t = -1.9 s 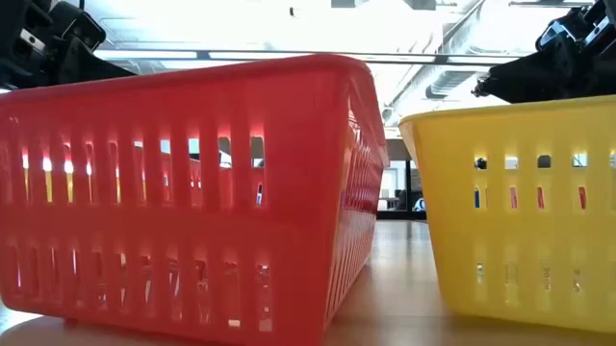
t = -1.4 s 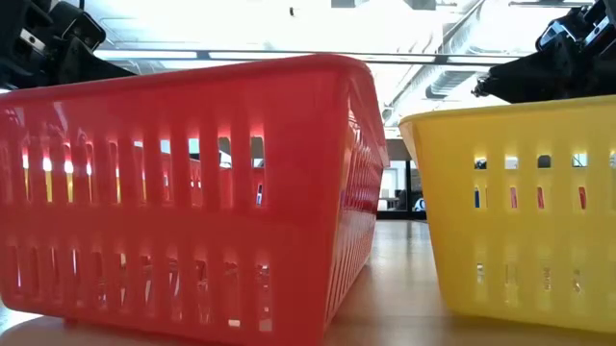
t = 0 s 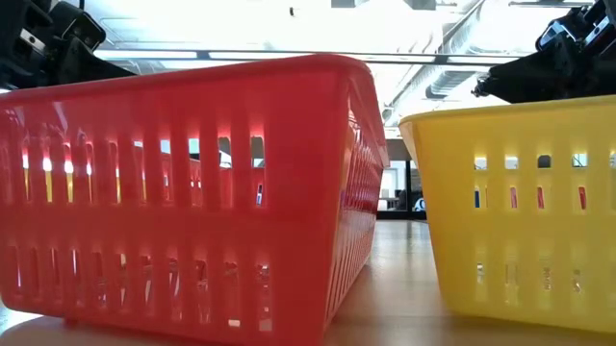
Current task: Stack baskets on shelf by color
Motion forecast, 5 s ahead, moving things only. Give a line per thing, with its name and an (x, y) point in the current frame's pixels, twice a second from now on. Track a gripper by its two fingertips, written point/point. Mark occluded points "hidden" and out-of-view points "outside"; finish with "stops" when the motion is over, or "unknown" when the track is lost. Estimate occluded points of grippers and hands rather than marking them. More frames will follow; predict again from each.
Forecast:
robot's left gripper: (152, 91)/(144, 84) (151, 92)/(144, 82) (150, 93)/(146, 79) (161, 104)/(159, 79) (164, 43)/(154, 12) outside outside outside outside (109, 6)/outside (131, 43)/outside
robot's right gripper: (489, 74)/(482, 85) (489, 74)/(482, 85) (489, 74)/(482, 85) (489, 74)/(482, 85) (489, 74)/(482, 85) (488, 74)/(482, 86) (484, 76)/(479, 89) (477, 79)/(475, 93) (474, 85)/(474, 98) stops

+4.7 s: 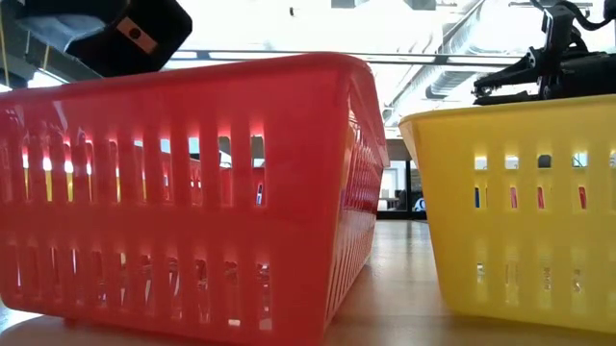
red plastic basket: (188, 197) (188, 197) (192, 196) (227, 122) (262, 48) (287, 32) (278, 81) (269, 108) (265, 115) (263, 121) (265, 123)
robot's left gripper: (109, 16)/outside (154, 127)/outside (117, 195)/(65, 194) (93, 108)/(92, 108) outside (273, 17)/(273, 17) (270, 78)/(270, 78) (257, 105)/(257, 105) (250, 117)/(250, 117) (249, 121)/(249, 121) (252, 125)/(252, 125)
robot's right gripper: (474, 85)/(474, 99) (474, 86)/(473, 99) (473, 87)/(473, 101) (473, 88)/(473, 101) (472, 89)/(472, 103) (473, 89)/(472, 103) (473, 83)/(472, 96) (483, 38)/(484, 49) (489, 54)/(493, 59) (498, 86)/(503, 88) (500, 107)/(506, 108)

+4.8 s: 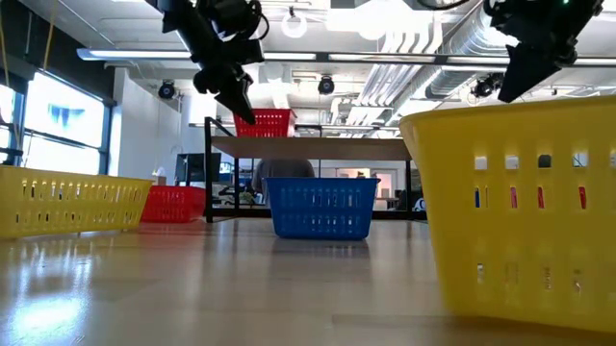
blue plastic basket: (510, 197) (510, 197) (510, 197) (510, 197) (510, 197) (510, 197) (510, 194) (509, 180) (508, 165) (472, 109) (432, 90)
robot's left gripper: (252, 124)/(252, 124) (253, 126)/(252, 126) (257, 123)/(255, 124) (261, 120)/(260, 120) (259, 97)/(259, 97) (263, 67)/(265, 66) (265, 64)/(267, 63) (265, 65)/(267, 63) (264, 65)/(266, 65) (256, 75)/(258, 75) (239, 91)/(241, 88)
robot's right gripper: (499, 102)/(504, 102) (502, 111)/(507, 111) (505, 119)/(512, 119) (509, 140)/(506, 139) (510, 163)/(505, 161) (501, 183)/(498, 178) (509, 204)/(504, 198) (515, 203)/(515, 202) (509, 164)/(509, 164) (470, 102)/(470, 102) (430, 78)/(430, 78)

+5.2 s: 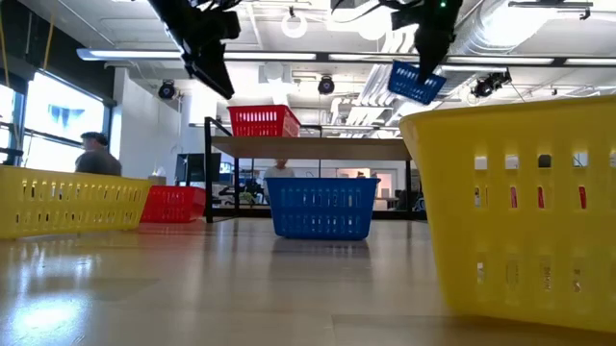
blue plastic basket: (417, 83) (395, 111) (396, 116) (393, 119) stops
robot's left gripper: (228, 98)/(231, 94) (213, 104)/(214, 100) (210, 105)/(210, 101) (210, 104)/(210, 99) (204, 104)/(202, 98) (173, 87)/(166, 78) (116, 83)/(119, 71) (65, 88)/(55, 72) (28, 97)/outside (5, 143)/outside outside
robot's right gripper: (418, 85)/(418, 85) (402, 110)/(402, 110) (404, 116)/(404, 116) (404, 117)/(403, 117) (404, 115)/(403, 114) (393, 87)/(394, 87) (376, 59)/(377, 61) (375, 53)/(374, 55) (374, 55)/(373, 56) (376, 60)/(376, 60) (378, 61)/(377, 61)

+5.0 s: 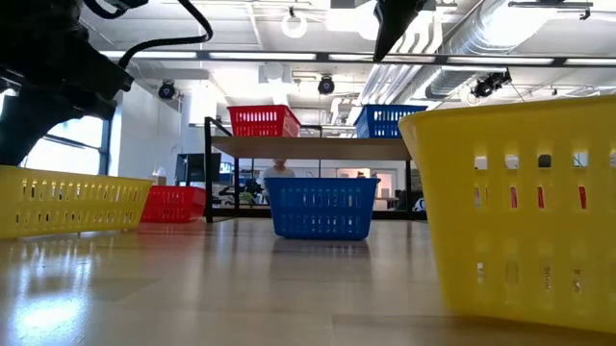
yellow plastic basket: (60, 201) (60, 201) (103, 164) (147, 127) (235, 78) (300, 51) (319, 63) (313, 84) (312, 88) (318, 85) (317, 97)
robot's left gripper: outside outside outside (127, 97)/(126, 96) (245, 36)/(245, 36) (304, 19)/(304, 19) (323, 32)/(323, 32) (316, 72)/(316, 72) (306, 80)/(306, 80) (318, 70)/(318, 70) (318, 89)/(318, 89)
robot's right gripper: (378, 61)/(377, 61) (380, 61)/(379, 62) (383, 62)/(382, 62) (393, 58)/(394, 58) (400, 55)/(402, 55) (401, 55)/(404, 55) stops

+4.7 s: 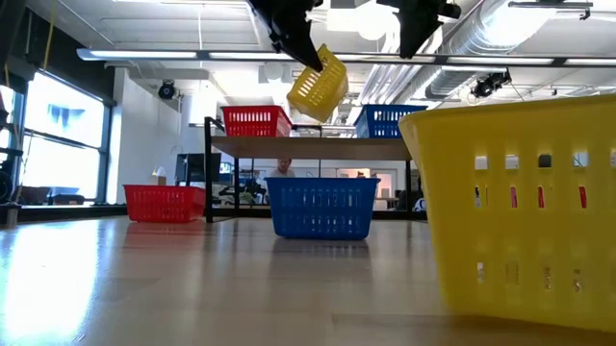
yellow plastic basket: (319, 85) (316, 106) (317, 114) (318, 120) stops
robot's left gripper: (318, 72)/(318, 72) (318, 93)/(318, 93) (316, 94)/(317, 94) (318, 92)/(319, 92) (305, 49)/(306, 49) (268, 21)/(268, 19) (243, 44)/(244, 42) stops
robot's right gripper: (403, 58)/(407, 58) (403, 58)/(407, 58) (403, 58)/(408, 58) (403, 59)/(407, 59) (378, 47)/(382, 50) (342, 47)/(344, 50) (319, 70)/(319, 71) (317, 93)/(319, 93) (317, 106)/(319, 106) (324, 110)/(324, 109) (328, 111)/(327, 110)

